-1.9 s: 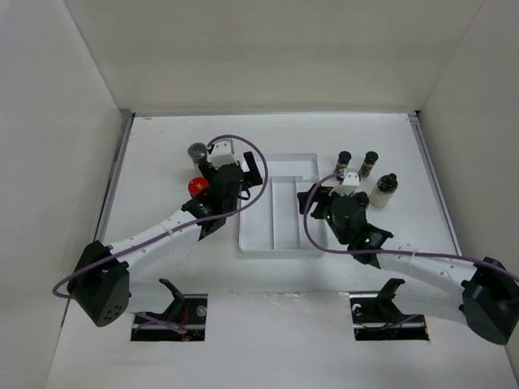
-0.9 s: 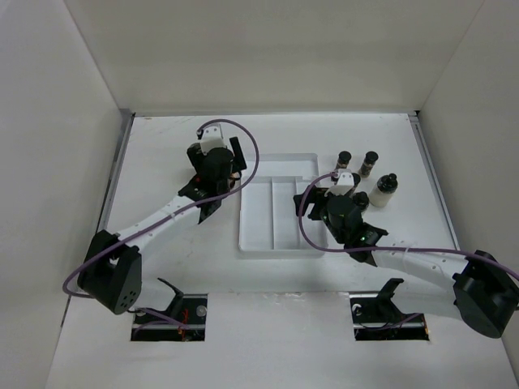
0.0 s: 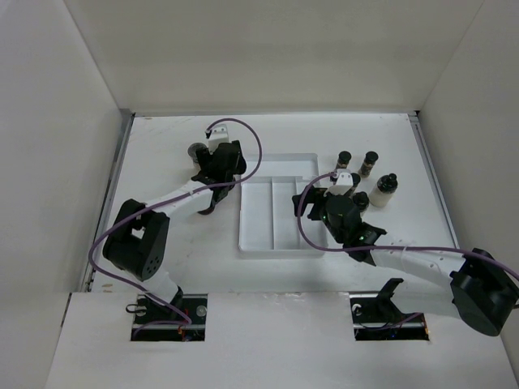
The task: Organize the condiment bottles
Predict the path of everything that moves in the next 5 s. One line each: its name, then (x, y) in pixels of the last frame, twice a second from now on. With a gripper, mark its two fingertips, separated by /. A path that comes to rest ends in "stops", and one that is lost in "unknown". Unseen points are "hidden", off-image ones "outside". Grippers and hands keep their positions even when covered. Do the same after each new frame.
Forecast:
red-lidded sauce jar: hidden hidden hidden (246, 149) hidden (256, 158) stops
robot's left gripper: (213, 164)/(235, 160) (214, 164)/(233, 160) (214, 162)/(234, 159) (226, 145)/(247, 143) (244, 145)/(264, 145) (247, 149)/(267, 149) (232, 140)/(262, 138) (184, 185)/(213, 176) (185, 196)/(211, 188) (190, 194)/(211, 189) (241, 168)/(265, 170)
robot's right gripper: (294, 196)/(317, 196) (294, 196)/(317, 196) (294, 195)/(317, 196) (297, 193)/(320, 193) (299, 191)/(322, 192) (299, 191)/(323, 192) (300, 191)/(324, 192) (299, 193)/(323, 194) (298, 194)/(323, 194) (299, 193)/(323, 194) (316, 186)/(339, 191)

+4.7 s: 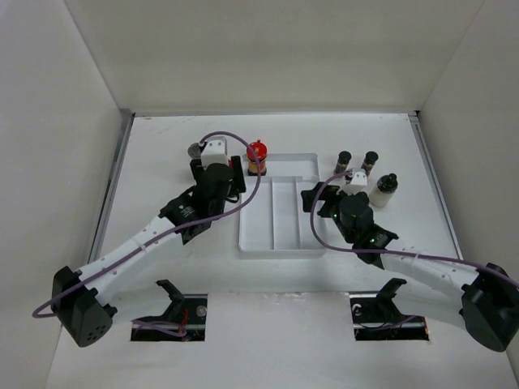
red-lidded sauce jar: (225, 175) hidden hidden hidden (283, 158) stops
grey-capped grinder bottle: (200, 160) (200, 160) (200, 160) (200, 160) (200, 160) (200, 160) hidden hidden hidden (242, 182) (251, 184)
robot's left gripper: (214, 173)/(237, 172) (261, 165)/(283, 169) (279, 149)/(299, 153) (275, 150)/(294, 154) (275, 140)/(302, 144) (239, 125)/(266, 124) (183, 160)/(209, 151) (183, 152)/(207, 144) (189, 156)/(206, 151) (229, 166)/(249, 165) (244, 176)/(263, 176)
robot's right gripper: (303, 191)/(327, 193) (324, 184)/(346, 192) (324, 184)/(346, 192) (323, 184)/(345, 192) (323, 184)/(345, 192) (327, 187)/(337, 190) (314, 191)/(336, 196) stops

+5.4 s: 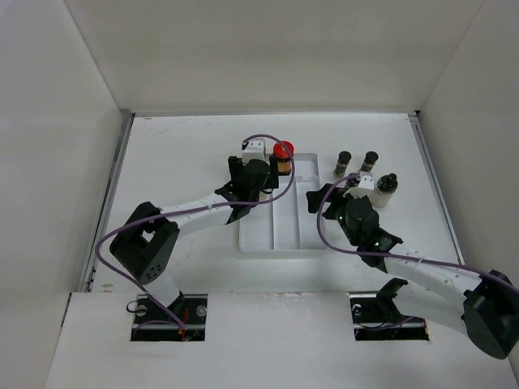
black-capped beige bottle: hidden (357, 208) (357, 208) hidden hidden hidden hidden hidden hidden hidden (255, 207)
robot's left gripper: (245, 171)/(272, 172) (252, 168)/(279, 170) (313, 187)/(338, 199) (345, 192)/(368, 208) (355, 193)/(374, 207) (351, 197)/(366, 208) (294, 175)/(313, 184) (244, 184)/(263, 186) (247, 192)/(265, 195) (242, 194)/(269, 196) (238, 192)/(266, 193)
robot's right gripper: (308, 192)/(331, 195) (326, 184)/(334, 185) (370, 169)/(391, 183) (404, 157)/(421, 176) (403, 157)/(421, 175) (401, 158)/(418, 174) (383, 161)/(398, 172) (360, 169)/(378, 179) (370, 178)/(393, 194) (382, 175)/(405, 192) (379, 177)/(400, 191)

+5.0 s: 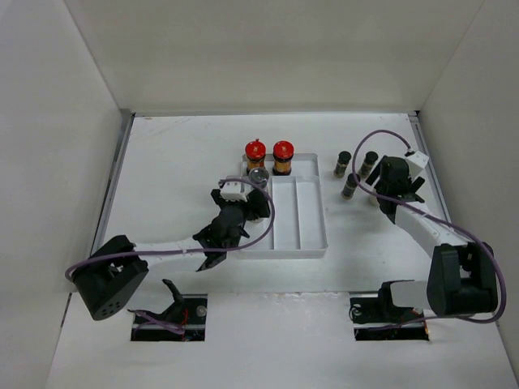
black-capped white bottle: (384, 190) (350, 194) (311, 198) (264, 221) (254, 226) stops
small black-capped spice jar: (351, 186) hidden hidden (351, 186) (351, 186) (351, 186) (351, 186) (351, 186) hidden hidden (286, 185)
robot's left gripper: (238, 192)/(266, 193) (232, 191)/(260, 190) (198, 189)/(222, 179) (187, 196)/(207, 181) (189, 196)/(209, 182) (195, 197)/(216, 185) (198, 197)/(218, 186) stops
robot's right gripper: (379, 177)/(400, 191) (388, 169)/(406, 180) (323, 180)/(344, 181) (255, 215)/(274, 208) (242, 224)/(266, 214) (277, 191)/(295, 188) (347, 166)/(372, 175) (343, 168)/(363, 174) (346, 169)/(358, 173) (291, 163)/(304, 163) (281, 175)/(293, 174)

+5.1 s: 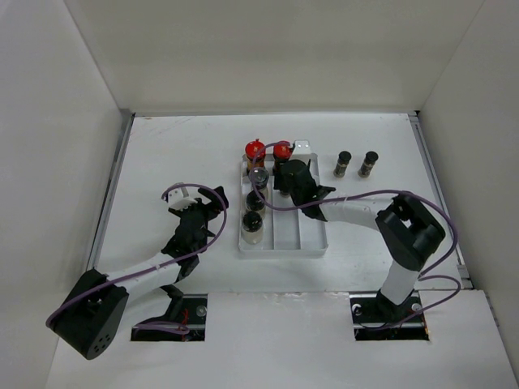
small black-capped spice jar: (342, 164) (342, 164) (342, 164) (342, 164) (334, 168) (300, 192) (287, 202) stops
small black-capped spice jar: (368, 164) (368, 164) (368, 164) (368, 164) (368, 164) (368, 164) (368, 164) (368, 164) (368, 164) (368, 164) (355, 170)
robot's right gripper: (278, 174)/(293, 173) (291, 164)/(311, 164) (335, 154)/(357, 160) (339, 153)/(351, 156) (333, 156)/(346, 159) (286, 188)/(299, 187) (278, 191)/(293, 190) (288, 183)/(310, 182) (357, 157)/(380, 167) (362, 152)/(381, 160) (361, 156)/(373, 161)

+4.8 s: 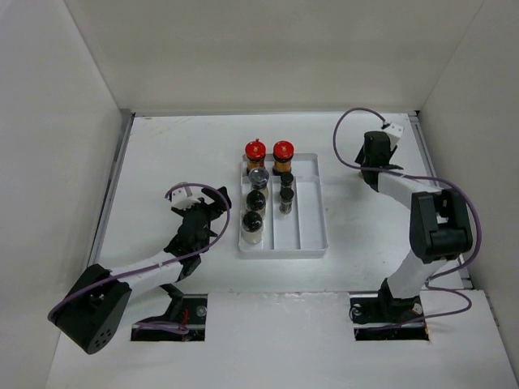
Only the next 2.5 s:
small black-capped spice jar: (368, 164) (334, 180) (298, 211) (289, 221) stops
robot's right gripper: (366, 155)/(378, 160) (335, 163)/(348, 166) (289, 207)/(302, 204) (275, 217)/(297, 210) (300, 192)/(326, 189) (352, 191)/(372, 206)

